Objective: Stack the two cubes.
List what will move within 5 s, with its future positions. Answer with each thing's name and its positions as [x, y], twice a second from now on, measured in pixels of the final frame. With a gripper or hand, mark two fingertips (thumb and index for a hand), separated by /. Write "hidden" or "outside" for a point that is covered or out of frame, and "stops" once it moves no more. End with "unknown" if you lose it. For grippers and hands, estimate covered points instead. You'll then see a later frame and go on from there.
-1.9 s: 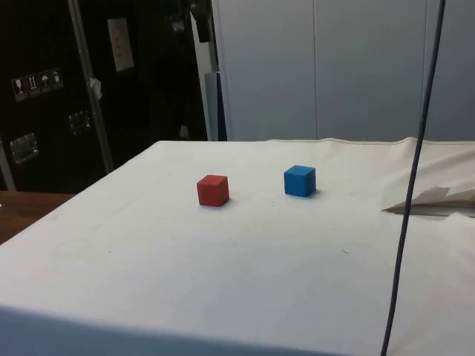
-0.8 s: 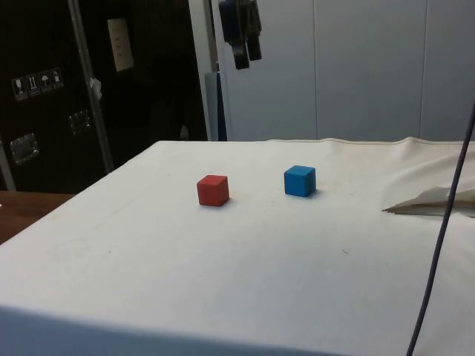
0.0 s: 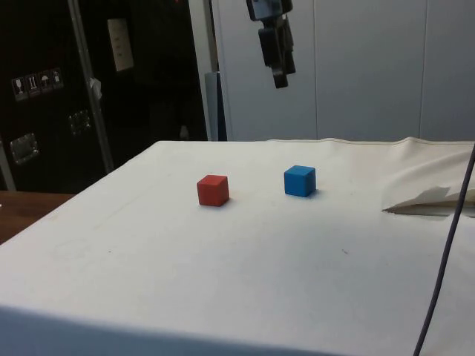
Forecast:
robot gripper: [282, 86]/[289, 72] [296, 101]/[303, 86] [294, 108]/[302, 93] [297, 121]/[307, 107] [298, 136]/[310, 122] [294, 152]/[310, 137] [290, 166]/[308, 151] [290, 181]/[309, 165] [298, 188]/[316, 171] [290, 185]/[309, 168] [295, 186]/[308, 173]

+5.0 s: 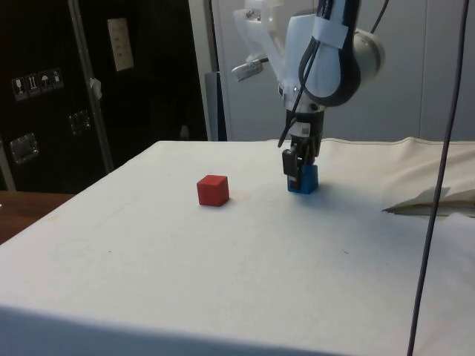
blue cube: [303, 179] [295, 174] [275, 156] [255, 137] [235, 119] [215, 110] [205, 126] [209, 144] [207, 162] [208, 167] [210, 169]
robot gripper: [295, 186]/[308, 173] [286, 181]/[301, 168] [266, 163]/[281, 150] [246, 145]/[262, 132] [226, 127]/[242, 113] [206, 116]/[223, 104] [195, 133]/[213, 120] [200, 152]/[217, 139] [197, 169]/[215, 156] [199, 174]/[216, 161] [200, 176]/[218, 162]

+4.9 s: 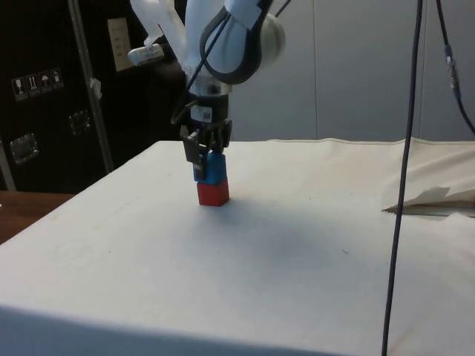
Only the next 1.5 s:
robot gripper: [200, 177]/[217, 163] [197, 176]/[220, 159] [192, 166]/[218, 151] [186, 146]/[214, 133]
human hand: outside outside [128, 56]/[125, 61] [122, 77]/[119, 80]

